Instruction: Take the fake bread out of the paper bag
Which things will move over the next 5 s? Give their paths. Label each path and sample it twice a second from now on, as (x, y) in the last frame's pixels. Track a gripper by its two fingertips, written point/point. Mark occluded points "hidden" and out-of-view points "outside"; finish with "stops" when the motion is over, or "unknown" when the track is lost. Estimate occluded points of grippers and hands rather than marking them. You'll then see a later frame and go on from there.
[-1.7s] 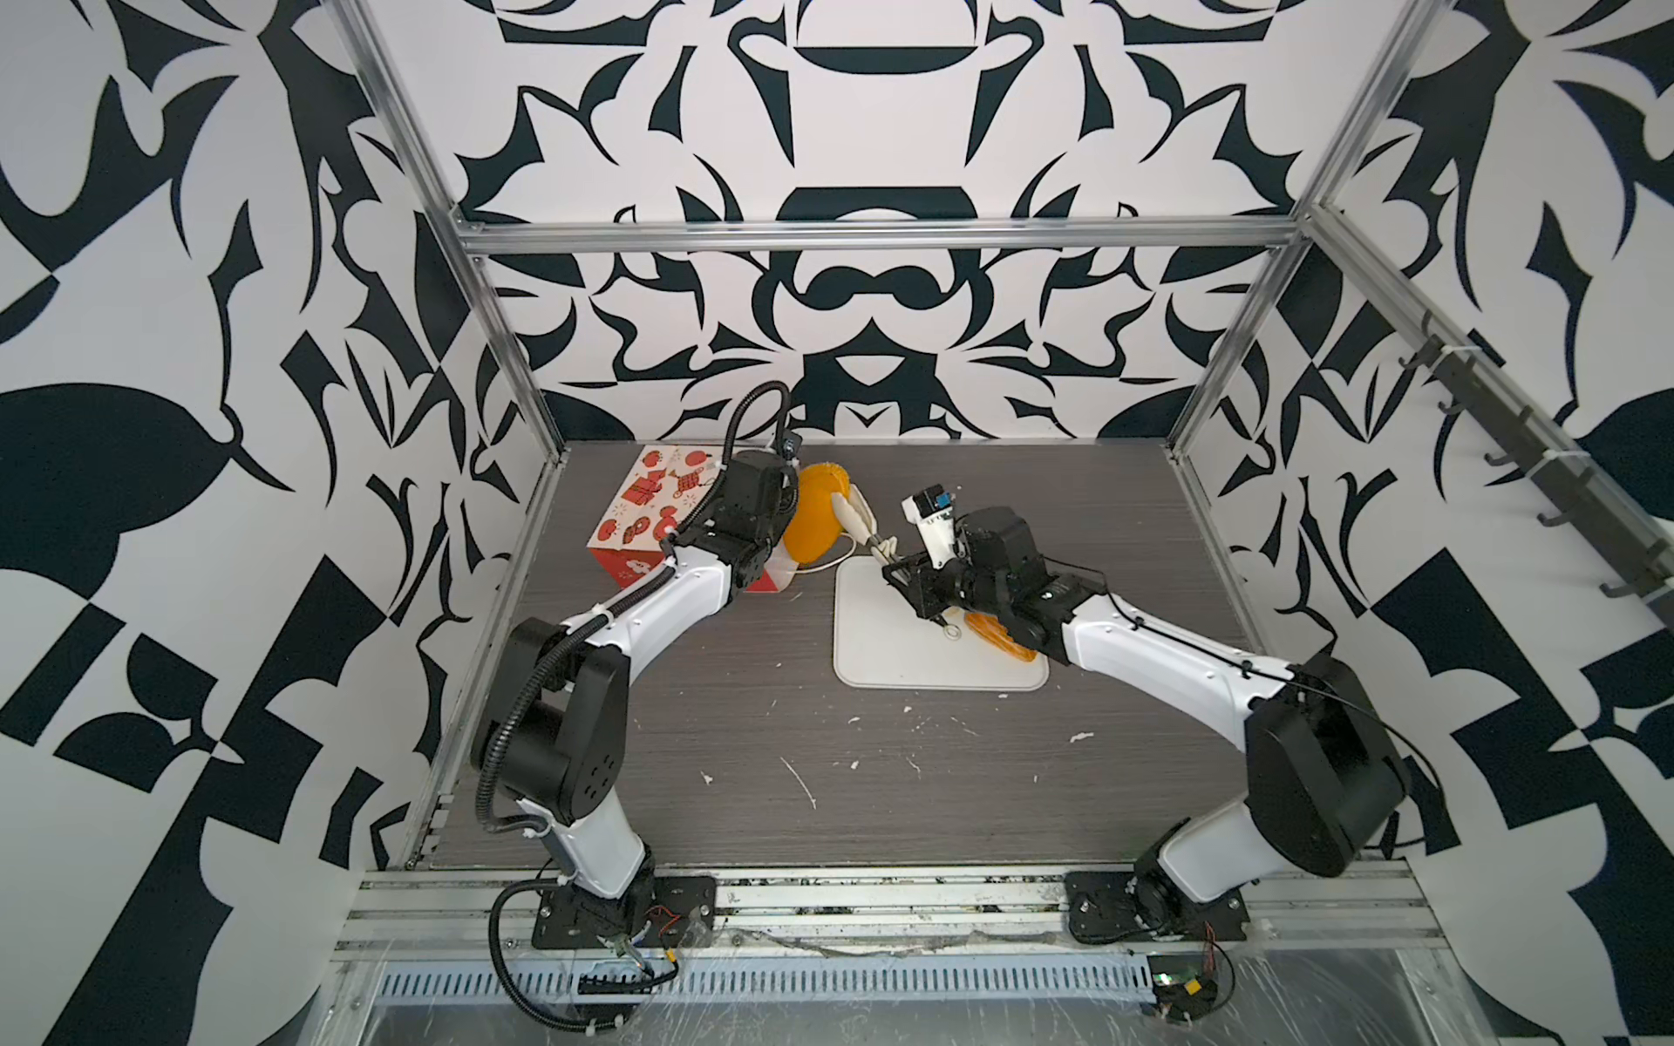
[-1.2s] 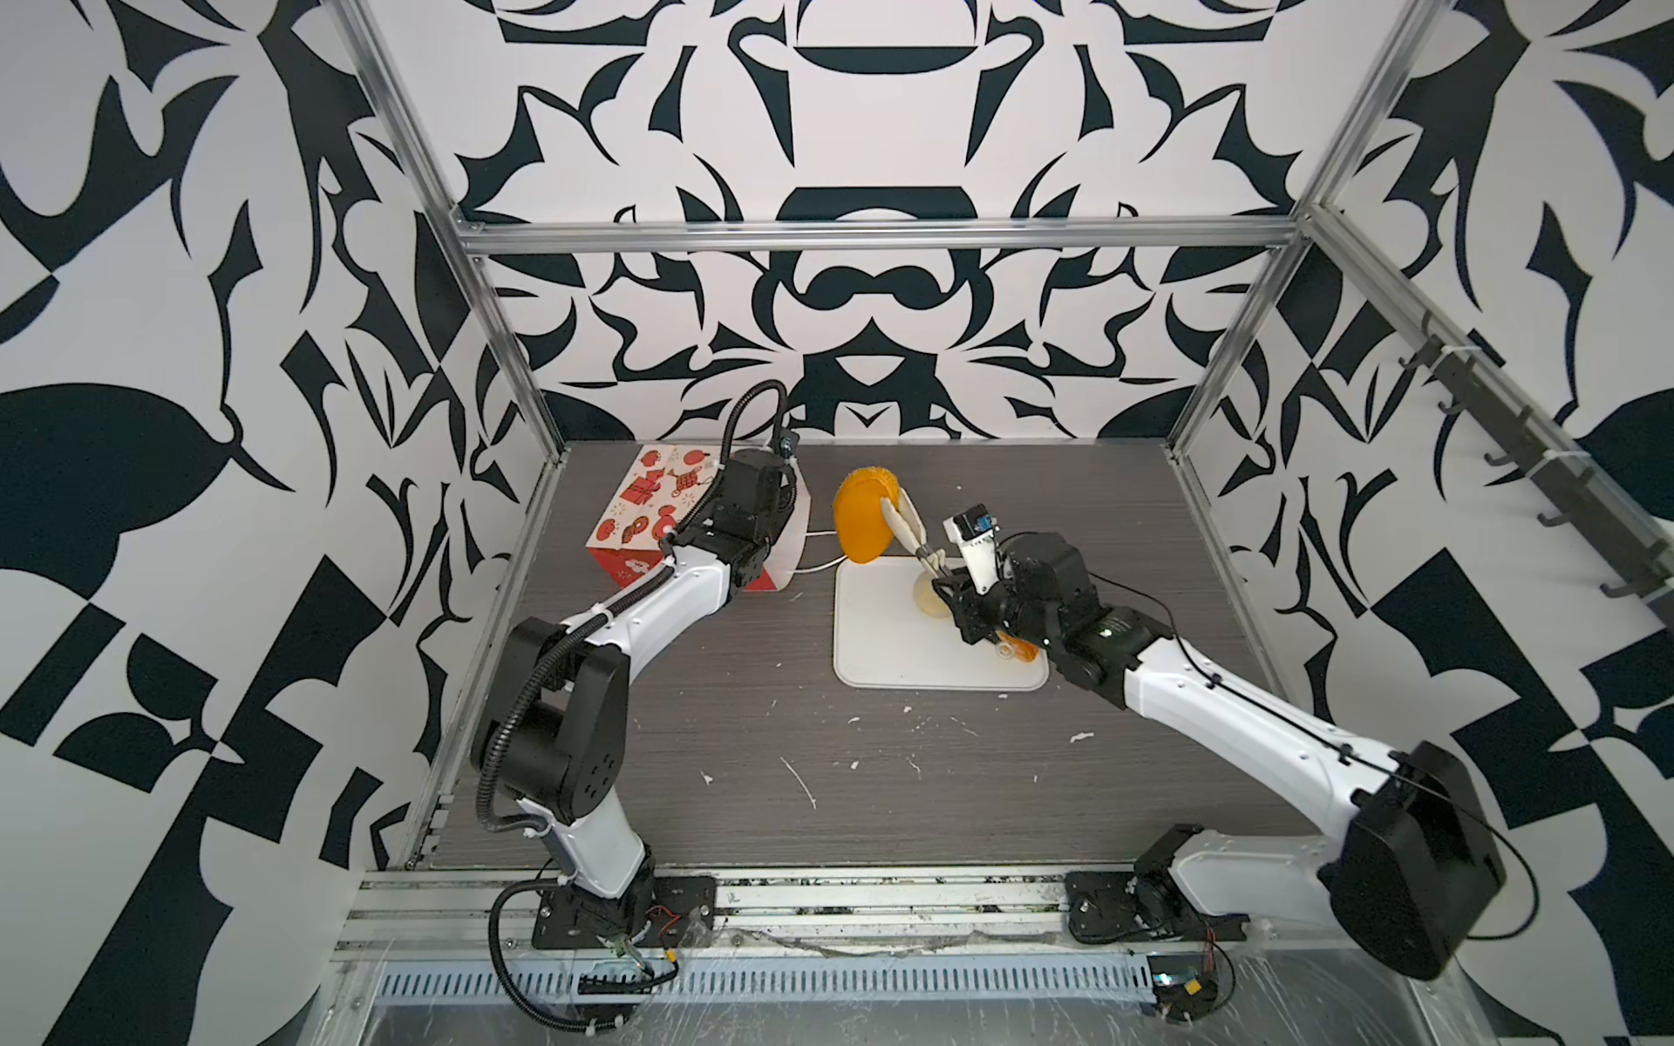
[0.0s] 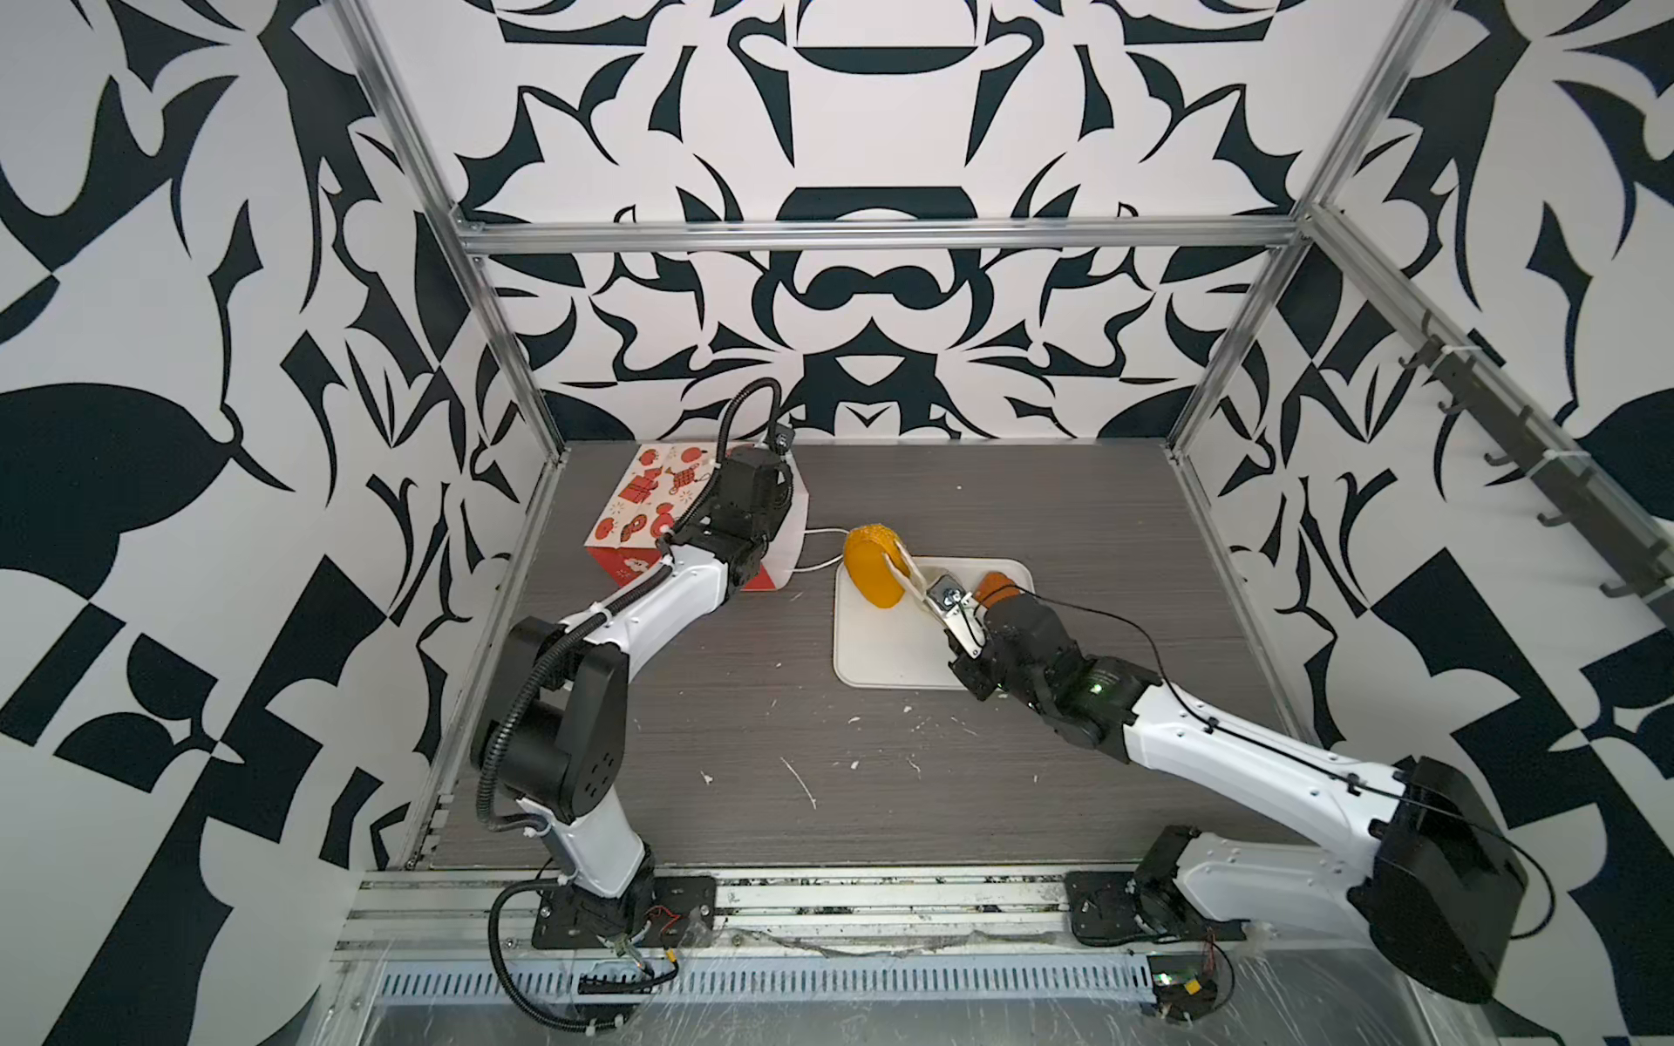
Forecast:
oval yellow bread loaf: (876, 565) (878, 572) (880, 579) (882, 587) (882, 597) (888, 611) (894, 622) (889, 622) (889, 622) (882, 624) (875, 629)
white-tipped metal tongs: (942, 617) (944, 634) (946, 651) (948, 669) (951, 687) (960, 709) (966, 728) (960, 732) (961, 730) stops
robot's right gripper: (949, 631)/(961, 620) (953, 652)/(965, 640) (954, 673)/(966, 662) (953, 692)/(965, 681) (953, 708)/(965, 698) (954, 734)/(965, 725) (966, 751)/(978, 744) (956, 750)/(968, 743) (959, 751)/(971, 744) stops

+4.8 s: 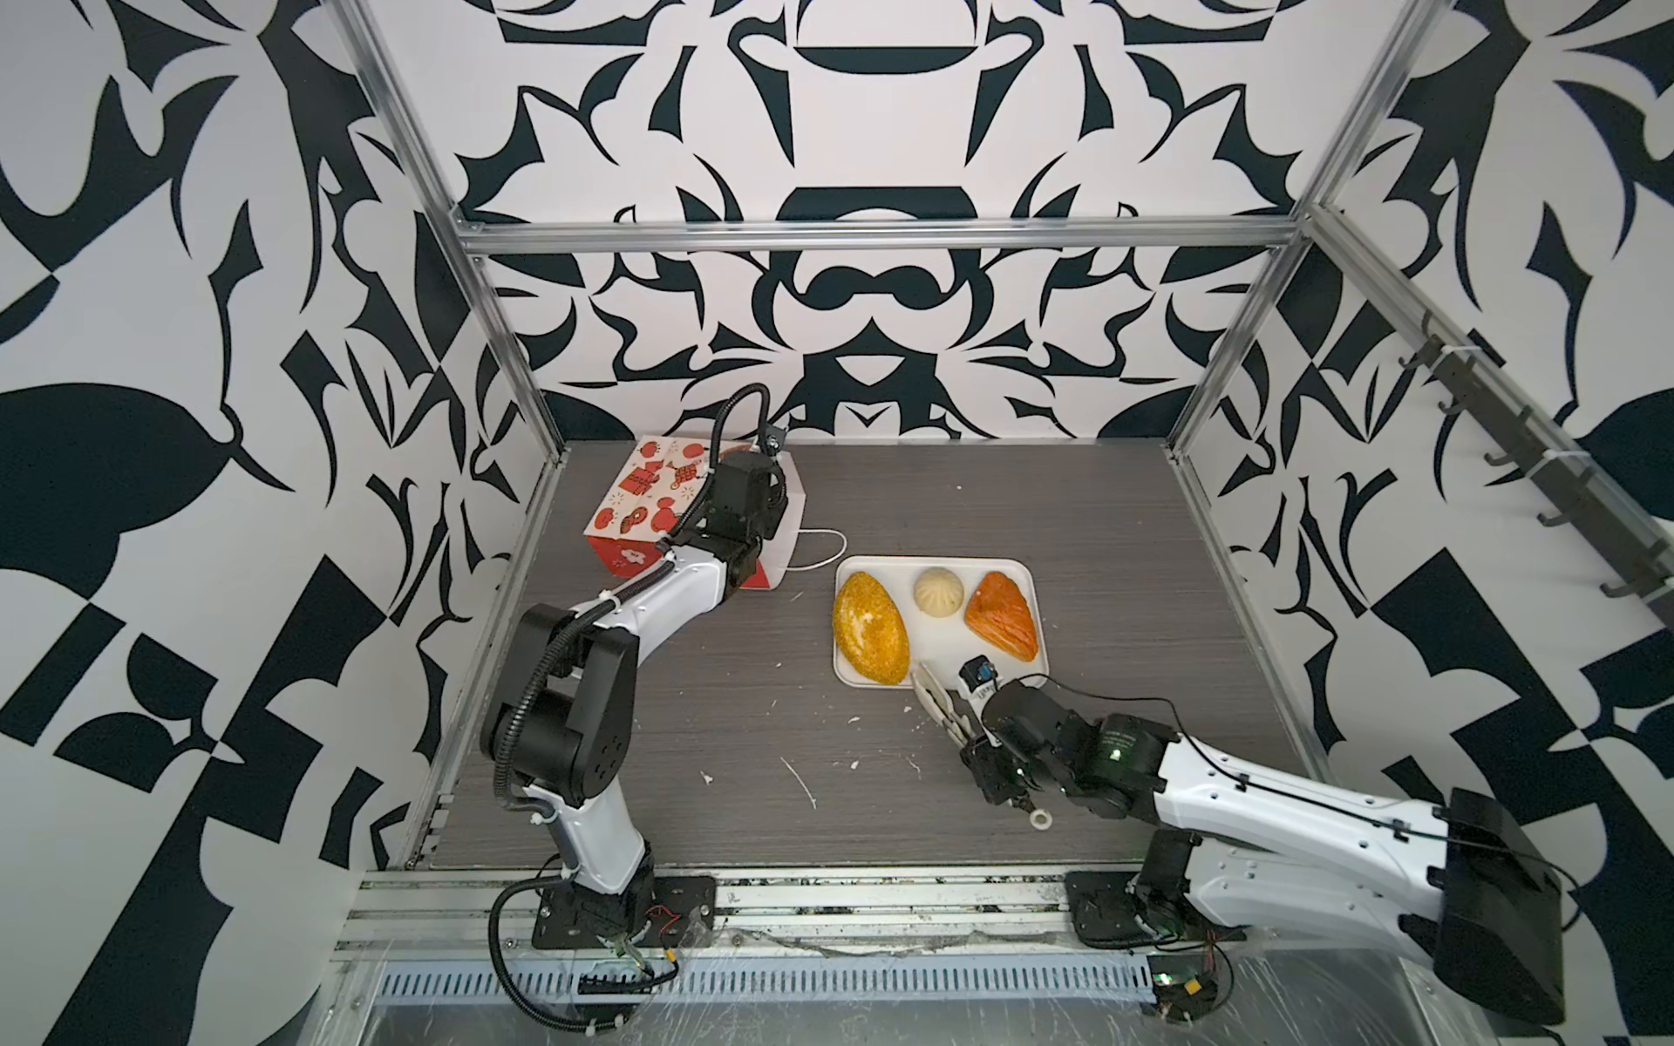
oval yellow bread loaf: (871, 628) (882, 630) (880, 626) (883, 624) (889, 622) (896, 620) (902, 620) (909, 617) (914, 612) stops
white-tipped metal tongs: (970, 735) (978, 730) (928, 703) (912, 694) (918, 695) (926, 697) (939, 701) (937, 691) (925, 669) (898, 643) (848, 608)
robot's left gripper: (746, 479)/(750, 480) (746, 479)/(750, 480) (743, 479)/(747, 480) (724, 471)/(729, 473) (726, 472)/(731, 474) (727, 472)/(732, 474) (727, 472)/(732, 474) (728, 472)/(733, 474) (729, 472)/(734, 474) (740, 494)/(744, 496) (747, 513)/(750, 515)
robot's right gripper: (963, 757)/(979, 749) (969, 746)/(984, 738) (913, 702)/(926, 693) (914, 689)/(926, 682) (906, 686)/(917, 678) (928, 713)/(939, 706) (950, 719)/(962, 712) (924, 709)/(936, 703) (934, 687)/(945, 682) (880, 629)/(890, 623) (814, 618)/(822, 616)

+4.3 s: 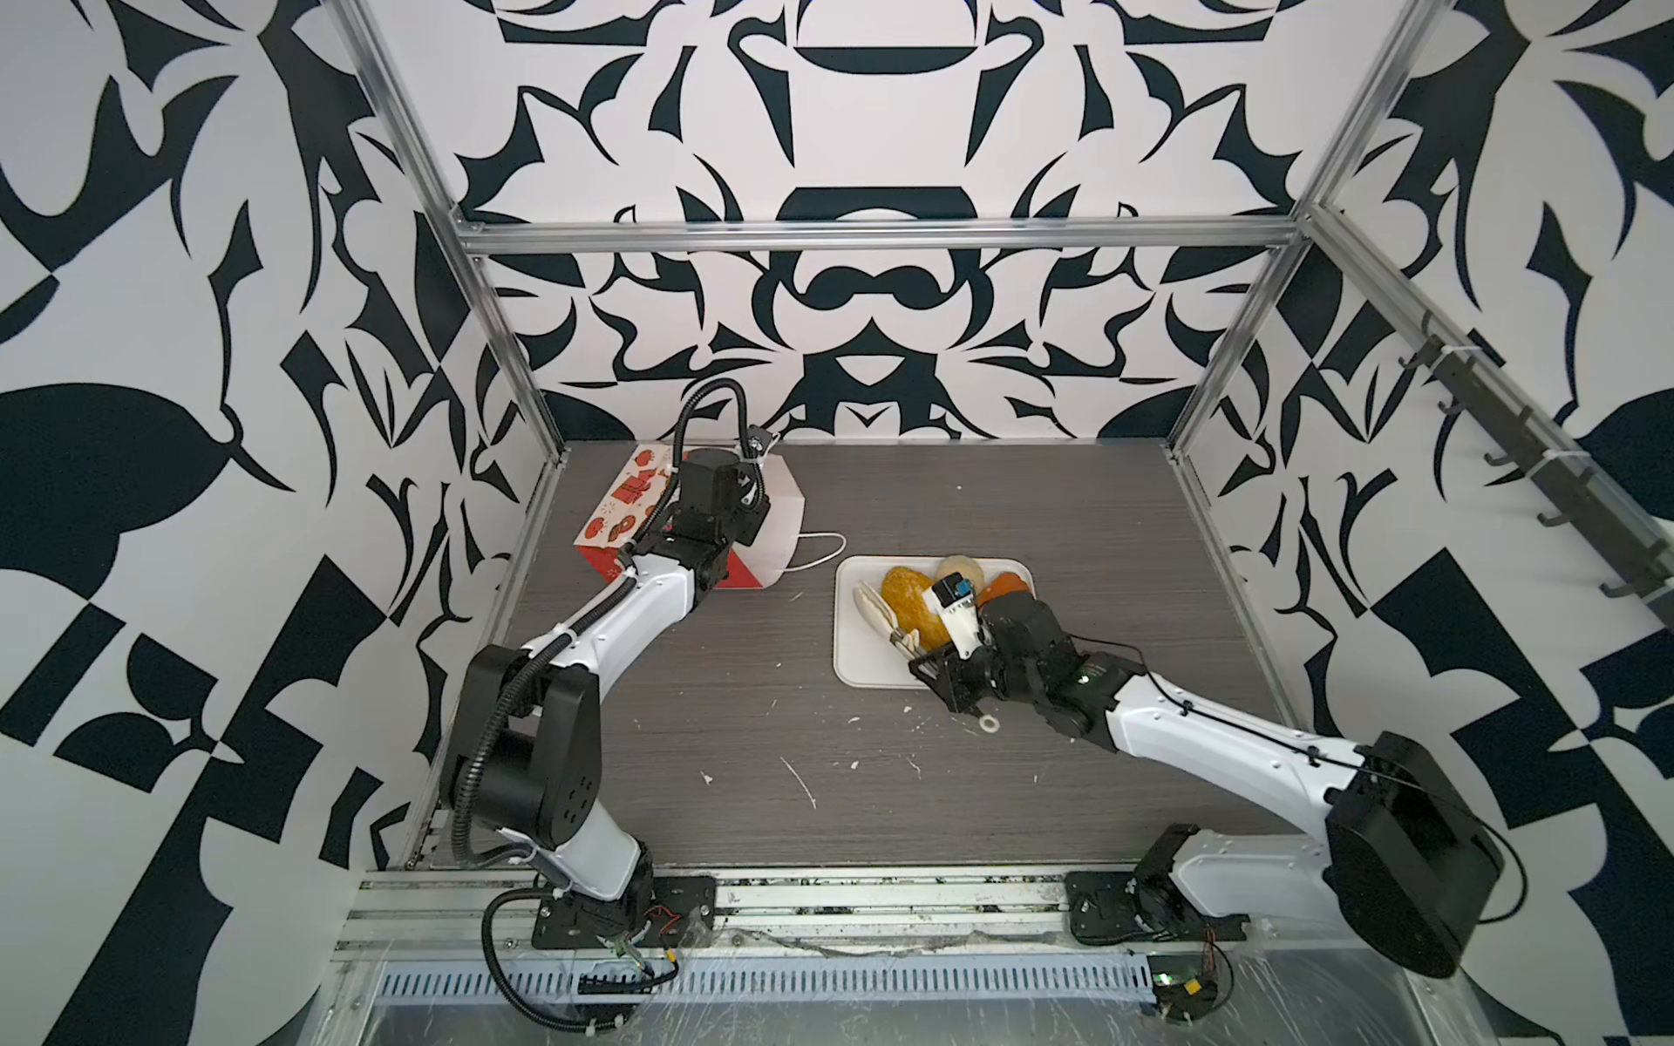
white-tipped metal tongs: (918, 656) (868, 622) (817, 588) (787, 566) (787, 561) (787, 556) (791, 554) (797, 554) (798, 561) (798, 569) (798, 576)
robot's left gripper: (736, 481)/(740, 483) (742, 506)/(746, 509) (753, 520)/(756, 522) (756, 523)/(759, 525) (762, 518)/(765, 521) (763, 518)/(766, 521) (766, 514)/(769, 517) (765, 510)/(769, 513) (765, 527)/(768, 529) stops
robot's right gripper: (912, 666)/(922, 661) (832, 619)/(841, 615) (785, 584)/(793, 581) (779, 569)/(789, 564) (788, 573)/(800, 568) (772, 562)/(781, 559) (790, 551)/(800, 548) (789, 554)/(799, 552) (802, 563)/(811, 564) (797, 580)/(808, 586) (793, 582)/(806, 588)

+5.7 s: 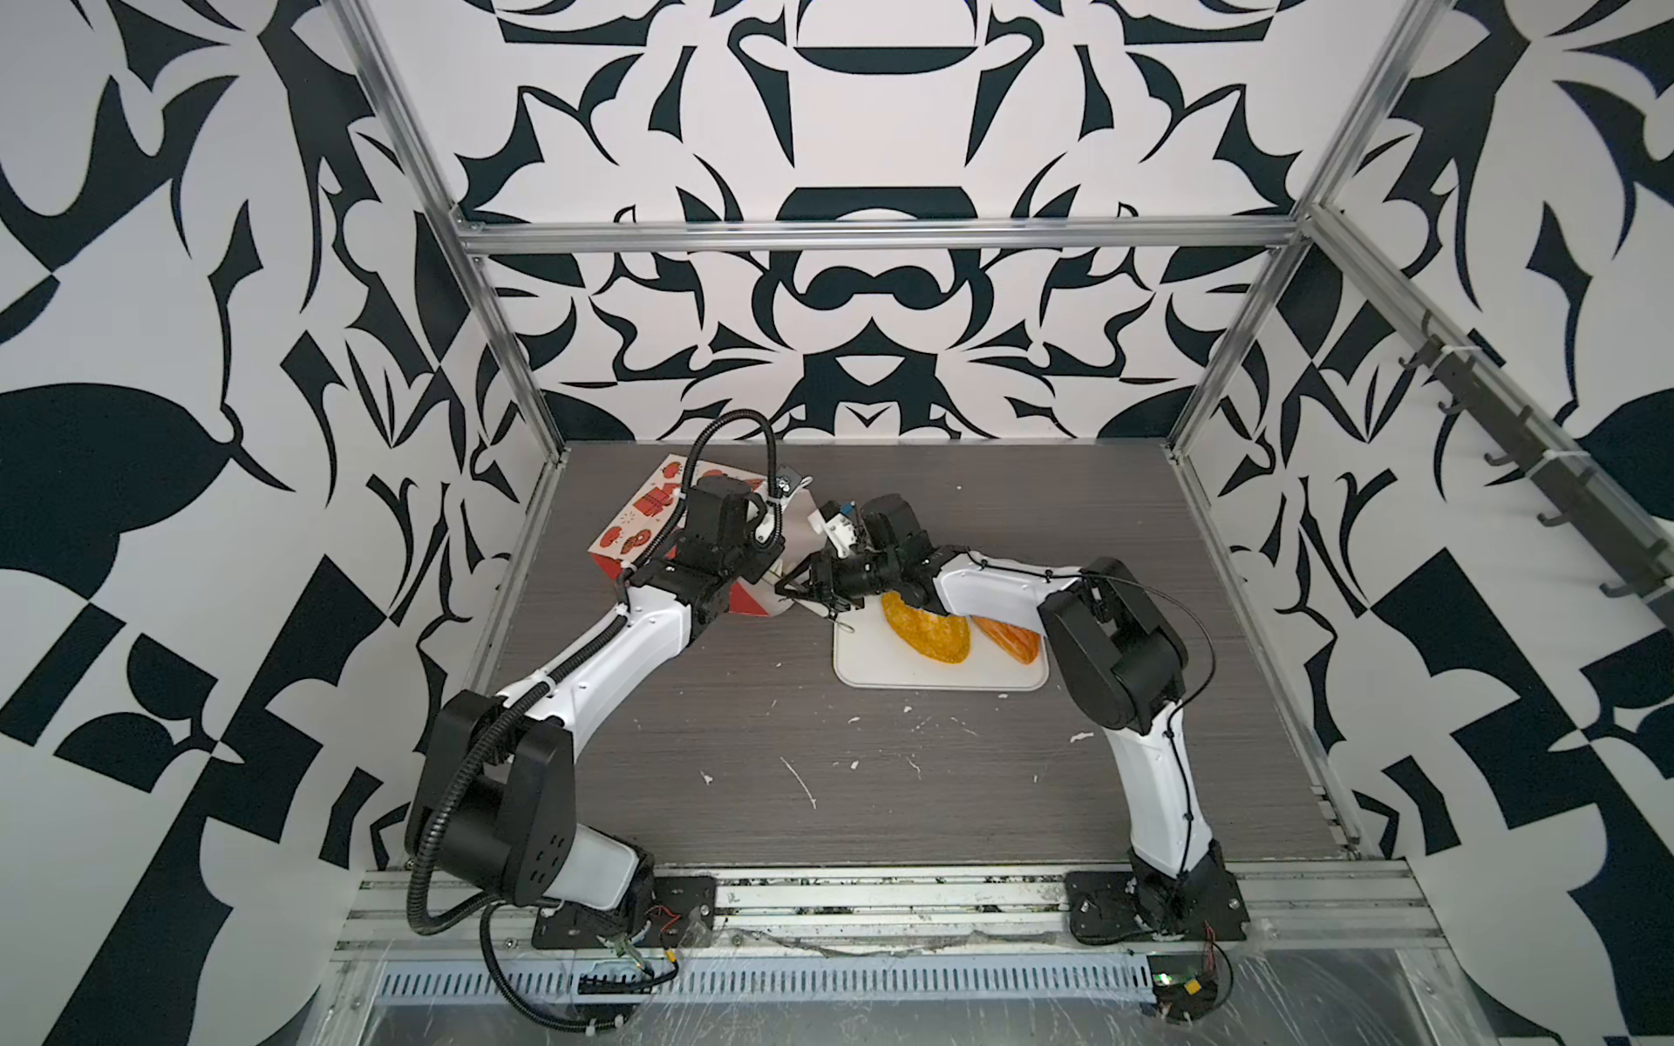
white-tipped metal tongs: (785, 581) (777, 588) (789, 585) (801, 584) (815, 588) (821, 585) (821, 580) (818, 579) (814, 581) (808, 583) (800, 586)
robot's right gripper: (776, 590)/(790, 596) (769, 599)/(782, 606) (769, 595)/(776, 598) (801, 583)/(807, 586) (813, 598)/(819, 602) (818, 591)/(827, 599) (819, 585)/(831, 594) (821, 589)/(832, 597) (818, 586)/(829, 595) (811, 594)/(824, 602) (806, 601)/(817, 607)

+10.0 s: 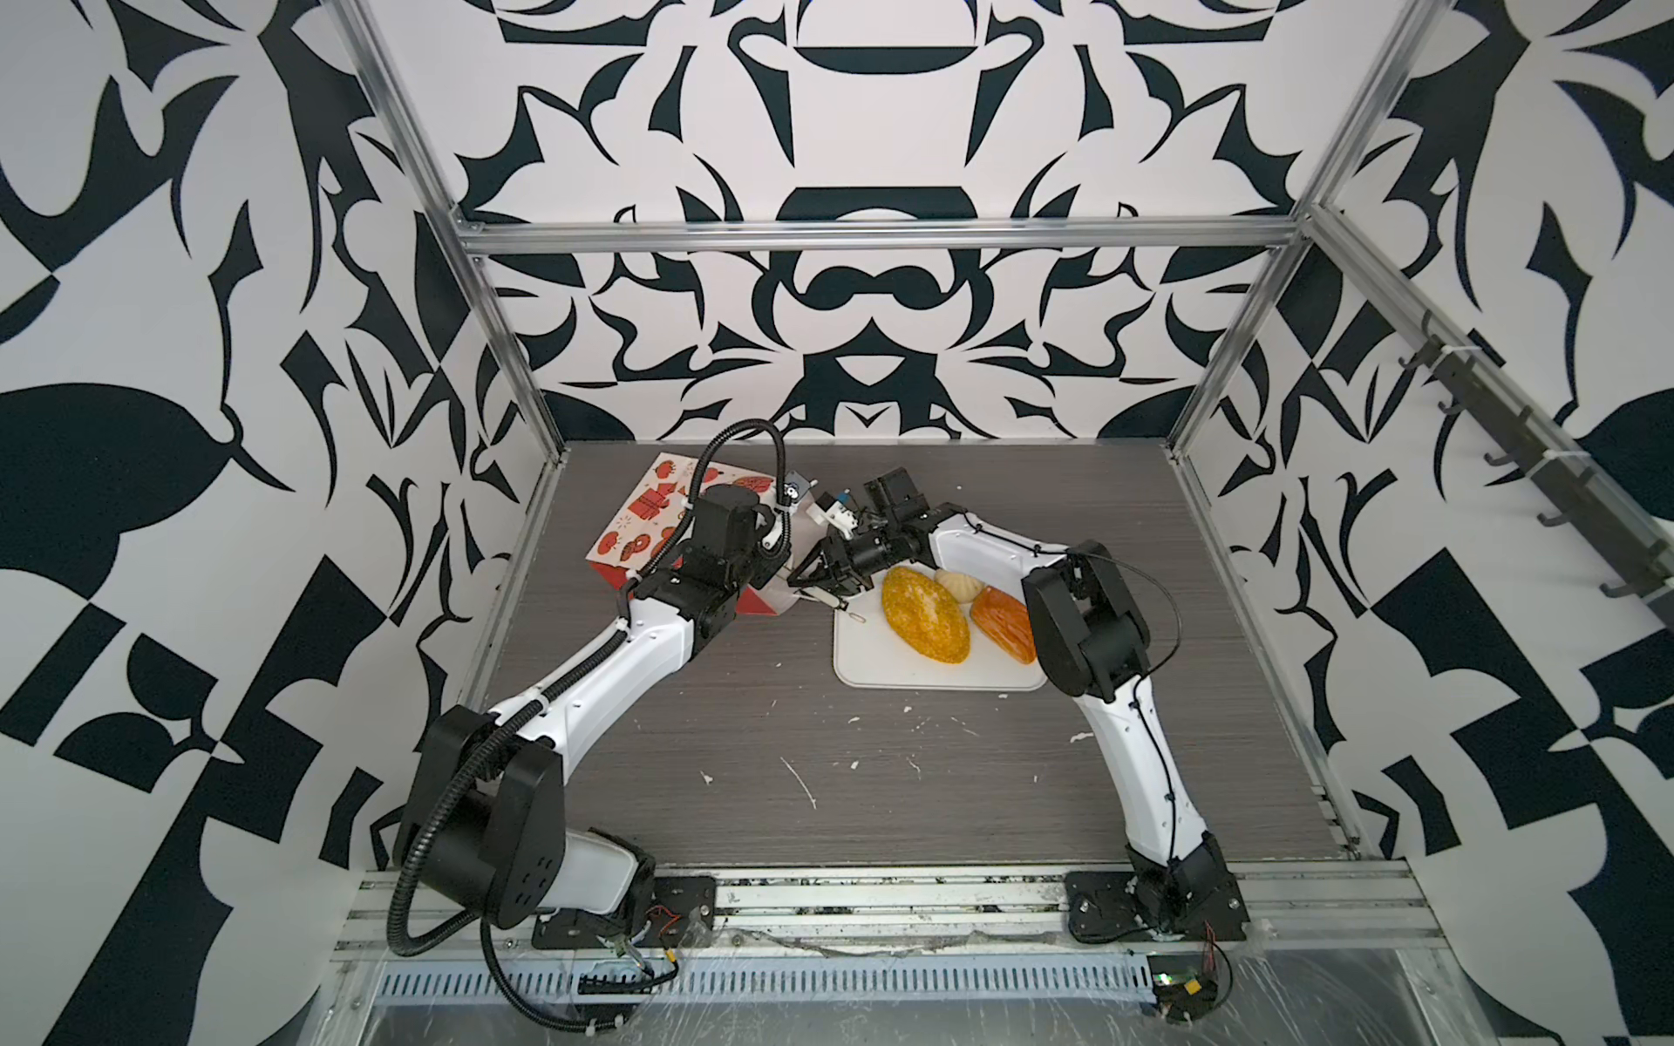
ridged golden ring bread: hidden hidden hidden (772, 555) (792, 546) (807, 540) (814, 547) (818, 532) (831, 525) (854, 540) (840, 544)
white-tipped metal tongs: (787, 573) (794, 576) (817, 581) (841, 585) (866, 581) (883, 576) (890, 577) (895, 569) (911, 572) (933, 585) (942, 594)
robot's right gripper: (787, 584)/(797, 591) (793, 585)/(801, 589) (815, 594)/(822, 597) (843, 592)/(850, 594) (868, 599)/(874, 601) (885, 585)/(891, 587) (888, 594)/(895, 596) (890, 582)/(896, 585) (908, 589)/(915, 591) (930, 592)/(937, 594) (923, 609)/(930, 611)

